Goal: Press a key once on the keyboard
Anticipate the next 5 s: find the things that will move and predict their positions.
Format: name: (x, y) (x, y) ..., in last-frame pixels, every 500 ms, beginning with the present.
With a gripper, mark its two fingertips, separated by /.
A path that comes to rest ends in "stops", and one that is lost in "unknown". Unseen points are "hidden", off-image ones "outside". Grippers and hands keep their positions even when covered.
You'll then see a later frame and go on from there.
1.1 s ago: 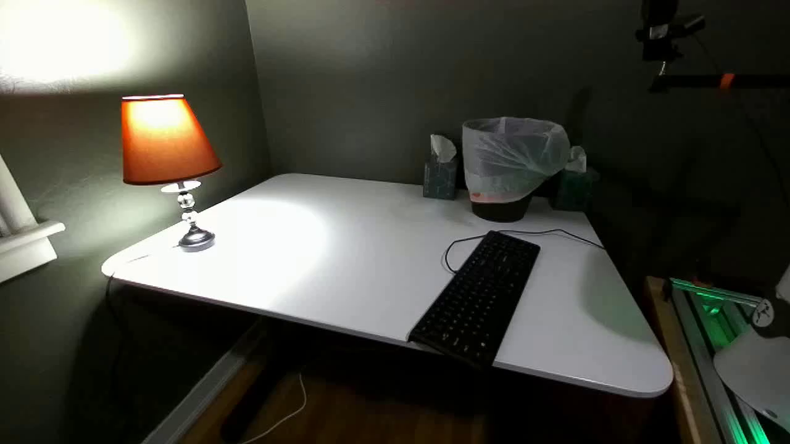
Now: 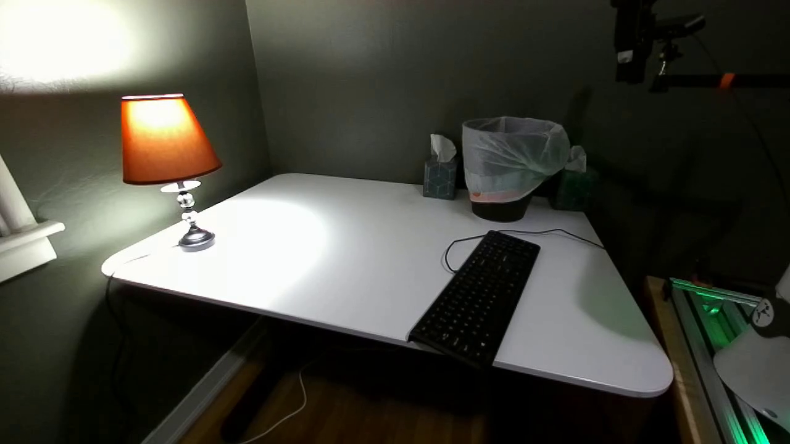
gripper: (636, 84)/(626, 82) (603, 118)/(583, 115) (591, 147)/(566, 143) (586, 164)/(555, 157) (590, 172)/(556, 166) (588, 178)/(553, 171) (577, 195)/(542, 188) (561, 212)/(545, 209) (547, 218)/(546, 218) (540, 226)/(540, 226) (534, 233)/(534, 233)

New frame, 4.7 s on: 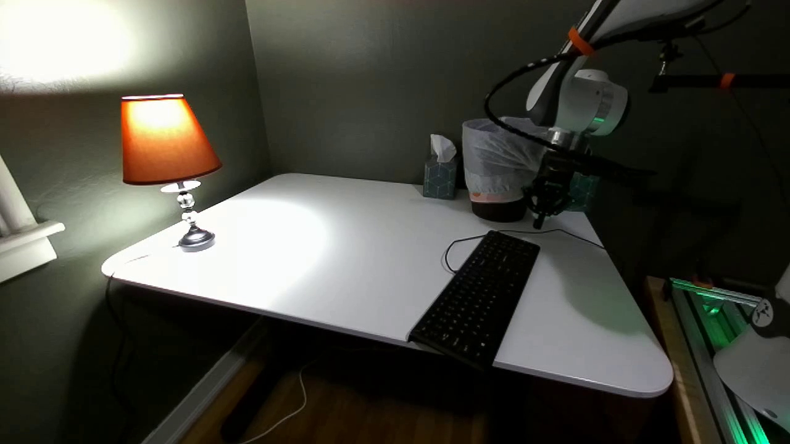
gripper: (537, 229)/(537, 229) (534, 235)/(533, 235) (534, 238)/(533, 238) (531, 242)/(531, 242) (529, 245)/(528, 245) (528, 245)/(528, 245) (528, 245)/(528, 245) (527, 243)/(527, 243) (525, 237)/(525, 237) (534, 235)/(515, 232) (543, 233)/(510, 227)

